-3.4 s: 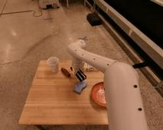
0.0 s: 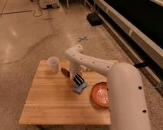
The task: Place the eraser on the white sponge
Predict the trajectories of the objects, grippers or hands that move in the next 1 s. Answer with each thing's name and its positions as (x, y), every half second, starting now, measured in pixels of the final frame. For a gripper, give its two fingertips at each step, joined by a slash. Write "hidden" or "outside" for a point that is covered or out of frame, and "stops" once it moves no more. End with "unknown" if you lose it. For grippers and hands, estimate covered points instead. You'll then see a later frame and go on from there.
robot's right gripper: (80, 77)/(74, 80) (81, 77)/(74, 81) (83, 76)/(71, 83)

